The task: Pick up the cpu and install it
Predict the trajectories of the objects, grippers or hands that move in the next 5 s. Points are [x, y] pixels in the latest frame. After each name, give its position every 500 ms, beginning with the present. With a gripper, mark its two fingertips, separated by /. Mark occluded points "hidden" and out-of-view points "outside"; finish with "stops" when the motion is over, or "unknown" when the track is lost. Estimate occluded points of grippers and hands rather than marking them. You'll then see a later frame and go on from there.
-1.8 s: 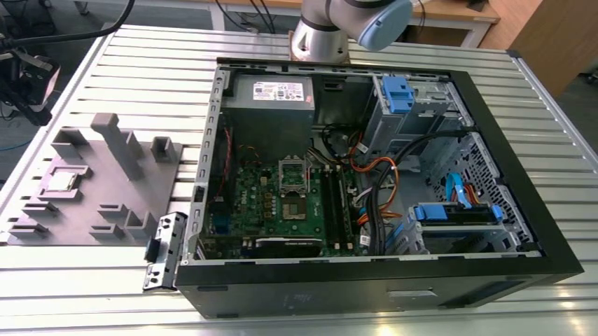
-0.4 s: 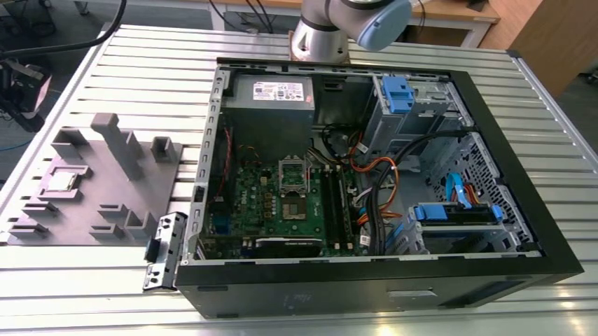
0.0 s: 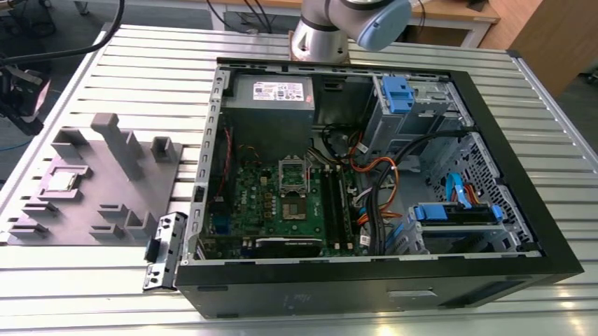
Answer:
gripper: [42, 138]/[41, 138] [41, 142]/[41, 142] [41, 146]/[41, 146] [43, 150]/[42, 150] [46, 154]/[45, 154] [48, 159]/[48, 159] [50, 164]/[50, 164] [52, 169]/[52, 169] [54, 173]/[54, 173] [57, 177]/[57, 177] [60, 179]/[59, 179]

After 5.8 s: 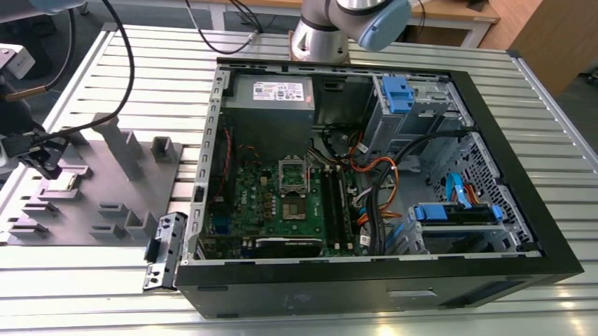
gripper: [61, 181]/[61, 181] [62, 181]/[61, 181] [68, 181]/[55, 181] [74, 181]/[47, 180] [77, 181]/[42, 179] [80, 184]/[45, 182] [83, 186]/[49, 185] stops

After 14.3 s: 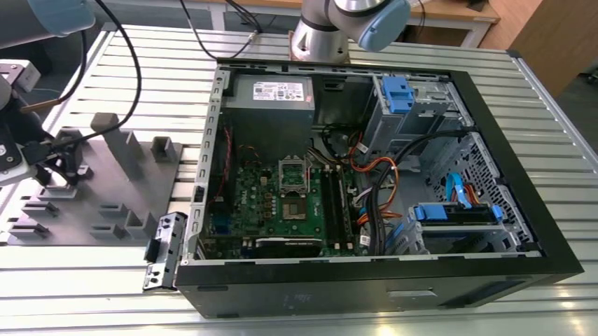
square silver CPU: [58, 178] [56, 176] [55, 175] [55, 175] [55, 175] [54, 174] [54, 174] [53, 173] [51, 172] [49, 170] [47, 168]
gripper: [80, 187]/[56, 187] [78, 185]/[54, 185] [77, 184]/[53, 184] [77, 184]/[52, 184] [76, 183]/[52, 183] [76, 183]/[51, 183] [75, 182]/[51, 182] [75, 182]/[51, 182] [74, 181]/[49, 181] [71, 178]/[46, 178] [70, 177]/[45, 177]

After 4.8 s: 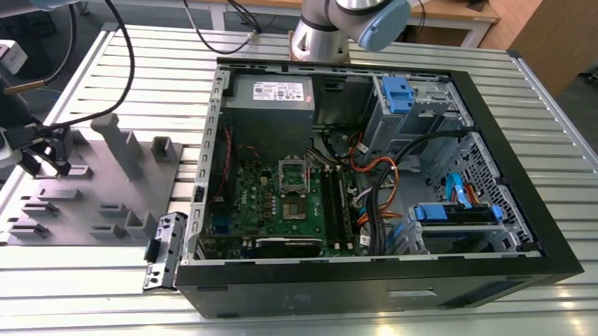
square silver CPU: [48, 169] [45, 166] [42, 164] [40, 161] [37, 158] [34, 156] [32, 153] [30, 152] [29, 151] [27, 148] [25, 146]
gripper: [70, 177]/[45, 177] [70, 177]/[45, 177] [68, 174]/[42, 174] [63, 170]/[37, 170] [58, 164]/[31, 164] [55, 161]/[28, 161] [55, 161]/[28, 161] [54, 160]/[27, 160] [53, 159]/[26, 159] [51, 157]/[24, 157] [48, 153]/[20, 154]

